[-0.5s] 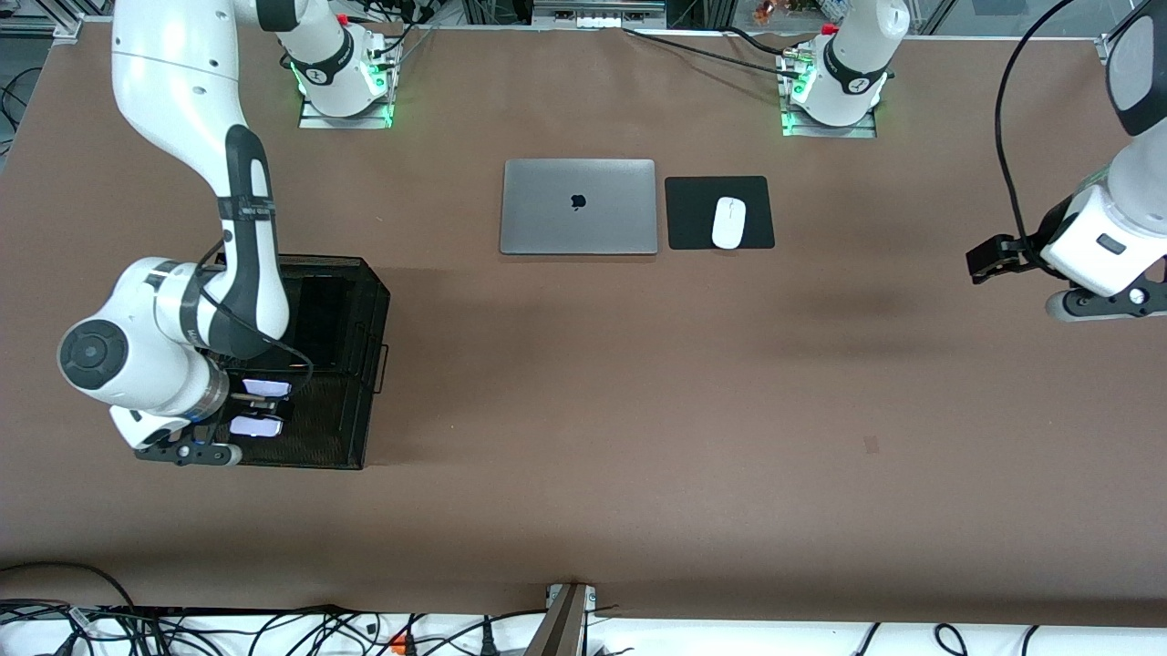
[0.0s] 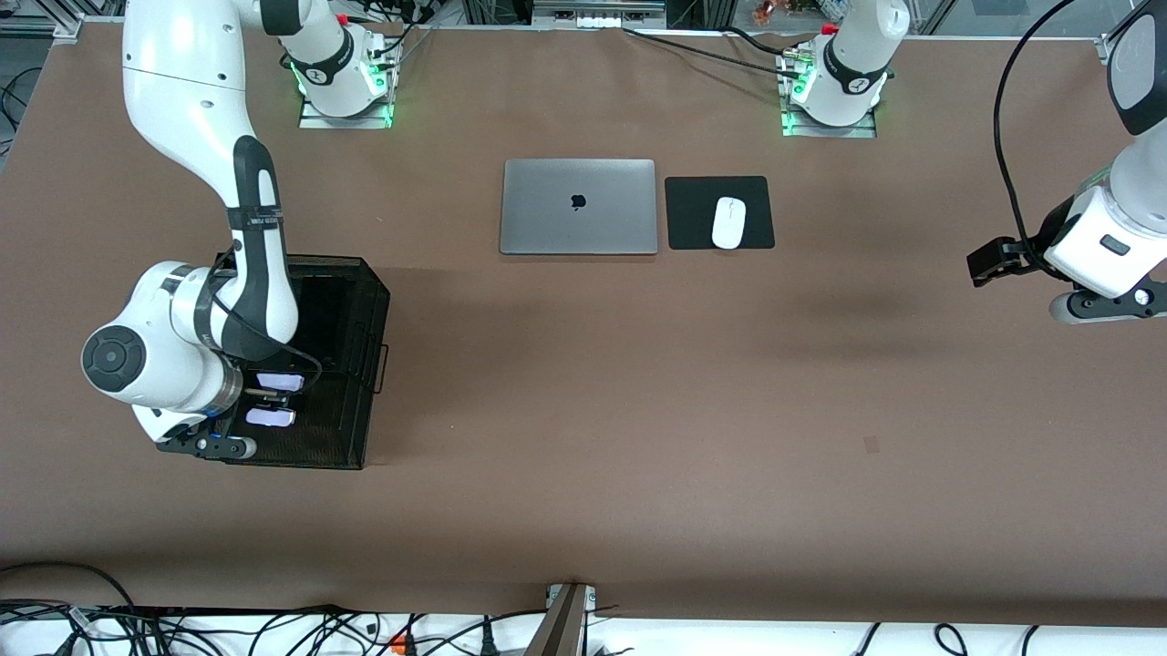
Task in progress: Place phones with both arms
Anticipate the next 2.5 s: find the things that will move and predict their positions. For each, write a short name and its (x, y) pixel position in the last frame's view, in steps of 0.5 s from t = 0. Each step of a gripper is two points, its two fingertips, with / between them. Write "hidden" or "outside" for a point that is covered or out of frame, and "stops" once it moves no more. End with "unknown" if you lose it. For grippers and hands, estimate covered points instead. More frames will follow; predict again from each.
robot's left gripper: (977, 278)/(1054, 271) (978, 279)/(1055, 271) (998, 249)/(1079, 243) (1003, 220)/(1086, 217) stops
robot's right gripper: (252, 402)/(296, 406) (231, 410)/(284, 415) (161, 344)/(218, 351) (98, 291)/(162, 299) (112, 305)/(177, 311) (84, 305)/(149, 312)

